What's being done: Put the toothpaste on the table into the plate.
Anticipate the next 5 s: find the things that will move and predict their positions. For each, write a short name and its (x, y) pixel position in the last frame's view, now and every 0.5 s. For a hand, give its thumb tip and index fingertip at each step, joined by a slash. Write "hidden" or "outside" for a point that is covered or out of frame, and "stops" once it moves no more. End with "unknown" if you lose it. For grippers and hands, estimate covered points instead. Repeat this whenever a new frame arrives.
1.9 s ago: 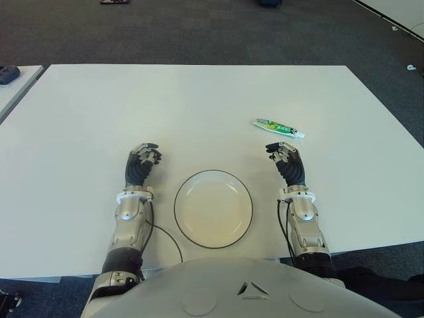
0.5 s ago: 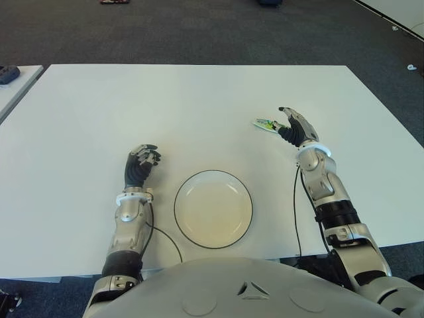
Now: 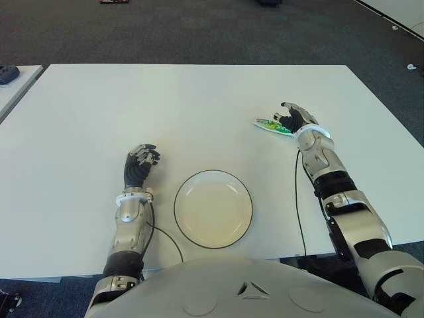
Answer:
green and white toothpaste tube: (279, 129) (279, 129) (279, 129) (279, 129) (279, 129) (279, 130) (278, 131) (273, 132) (274, 134) (271, 133) (270, 132)
left robot hand: (152, 154)/(156, 147) (151, 154)/(156, 147) (150, 154)/(155, 148) (148, 155)/(152, 148) (145, 157)/(150, 149) (143, 158)/(148, 150) (141, 158)/(146, 151) stops
right robot hand: (275, 115)/(282, 105) (278, 116)/(286, 107) (284, 126)/(290, 116) (282, 133)/(290, 124) (282, 137)/(288, 126) (282, 140)/(286, 127) (282, 143)/(283, 128) (282, 141)/(278, 127) (282, 140)/(277, 128) (280, 137)/(277, 127) (279, 134)/(276, 127)

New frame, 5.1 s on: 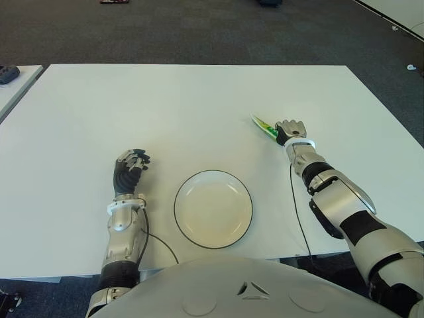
green and white toothpaste tube: (270, 132) (266, 131) (249, 131) (244, 131) (244, 131) (245, 130) (247, 128) (250, 127) (251, 126) (252, 128) (255, 128)
right robot hand: (279, 134)/(276, 127) (275, 133)/(272, 127) (263, 120)/(259, 119) (258, 112)/(253, 112) (254, 104)/(247, 103) (248, 103)/(244, 101) (243, 112)/(247, 107) (238, 121)/(249, 114) (235, 127)/(252, 119) (236, 131)/(253, 122) (240, 133)/(255, 123)

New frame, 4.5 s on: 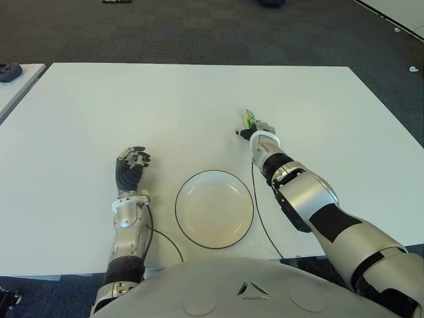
green and white toothpaste tube: (252, 128) (255, 128) (258, 129) (261, 130) (262, 132) (263, 134) (264, 136) (263, 136) (256, 136) (236, 141) (230, 143)
left robot hand: (140, 156)/(146, 148) (139, 156)/(144, 149) (137, 157)/(143, 150) (134, 158)/(139, 150) (132, 158)/(137, 150) (131, 158)/(136, 150) stops
right robot hand: (237, 132)/(254, 122) (240, 133)/(256, 123) (243, 134)/(257, 124) (251, 138)/(260, 124) (255, 138)/(263, 123) (256, 136)/(263, 125) (257, 134)/(260, 127) (259, 132)/(257, 127) (255, 132)/(251, 127) (241, 134)/(234, 129) (238, 134)/(230, 129)

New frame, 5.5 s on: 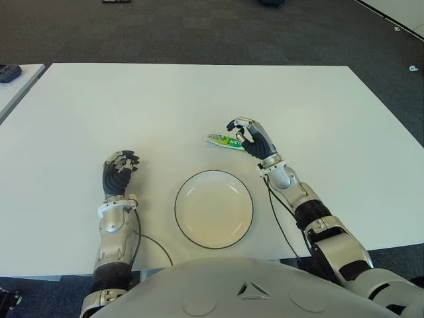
right robot hand: (238, 133)/(228, 129) (233, 132)/(227, 116) (230, 131)/(228, 112) (231, 134)/(232, 119) (231, 137)/(233, 124) (230, 142)/(233, 129) (229, 146)/(232, 132) (228, 147)/(231, 132) (227, 148)/(230, 131) (227, 147)/(229, 131) (229, 144)/(229, 129)

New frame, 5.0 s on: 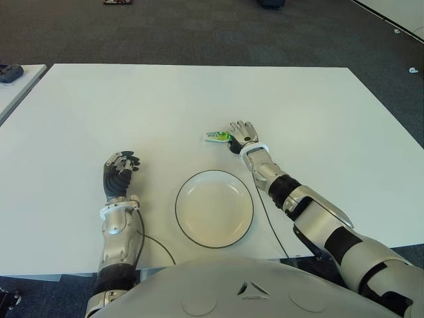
green and white toothpaste tube: (229, 137) (232, 137) (234, 135) (238, 132) (241, 125) (242, 124) (240, 137) (229, 160) (220, 178) (215, 188) (207, 201)
right robot hand: (229, 144)/(229, 129) (234, 140)/(232, 130) (237, 139)/(235, 129) (239, 137)/(239, 123) (240, 132)/(240, 111) (238, 133)/(238, 112) (237, 148)/(238, 129) (232, 171)/(224, 151) (223, 186)/(212, 170) (220, 192)/(209, 174) (216, 199)/(198, 172)

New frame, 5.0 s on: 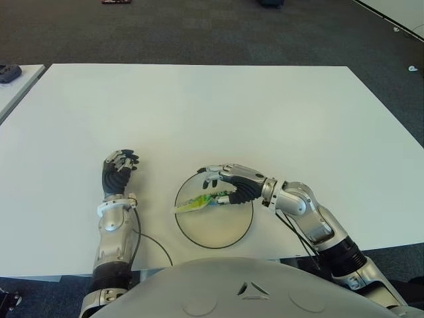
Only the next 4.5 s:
right robot hand: (216, 199)/(197, 172) (211, 187)/(198, 163) (221, 169)/(208, 147) (240, 145)/(231, 118) (258, 134)/(254, 106) (269, 133)/(268, 112) (267, 139)/(268, 123) (265, 145)/(269, 133) (263, 147)/(268, 136) (264, 148)/(268, 137)

